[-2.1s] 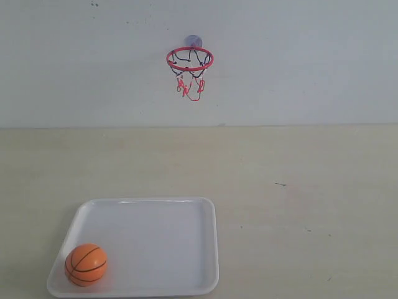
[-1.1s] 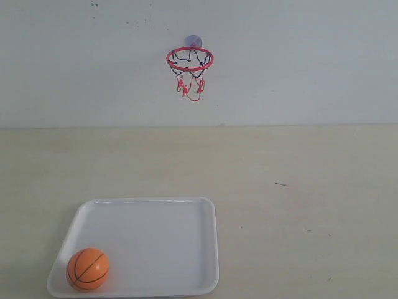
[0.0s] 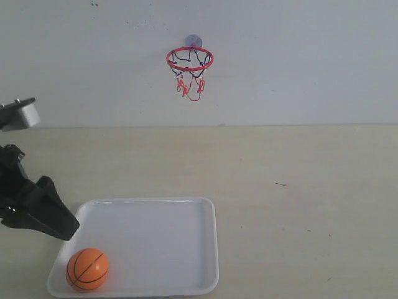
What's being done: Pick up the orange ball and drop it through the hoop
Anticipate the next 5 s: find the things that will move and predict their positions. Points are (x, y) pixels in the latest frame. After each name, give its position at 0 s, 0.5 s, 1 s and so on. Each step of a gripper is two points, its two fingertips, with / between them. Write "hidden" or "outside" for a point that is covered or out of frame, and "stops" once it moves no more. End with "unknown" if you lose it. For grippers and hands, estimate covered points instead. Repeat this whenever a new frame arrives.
small orange basketball: (88, 270) (88, 270) (88, 270) (90, 270) (102, 205) (134, 85) (170, 32) (175, 30) (177, 38) (189, 55) (214, 85)
robot's left gripper: (33, 259)/(64, 269) (55, 271)/(88, 290) (57, 289)/outside outside (78, 297)/outside (131, 89)/(154, 98) (163, 69)/(183, 77) (167, 67)/(186, 75) (168, 65)/(189, 73) (165, 64)/(190, 74) (149, 67)/(174, 74)

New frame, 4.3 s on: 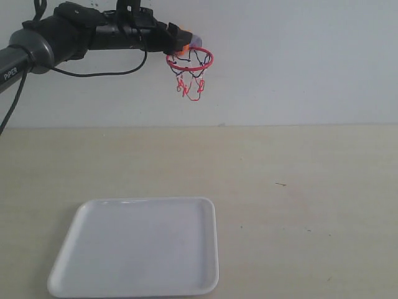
small orange basketball: (179, 42) (204, 73) (229, 104) (245, 122) (247, 122) stops
robot's left gripper: (167, 65)/(190, 74) (163, 64)/(188, 74) (128, 89)/(131, 89) (113, 112)/(115, 111) (104, 156)/(105, 155) (83, 236)/(83, 235) (67, 247)/(67, 246) outside outside outside outside

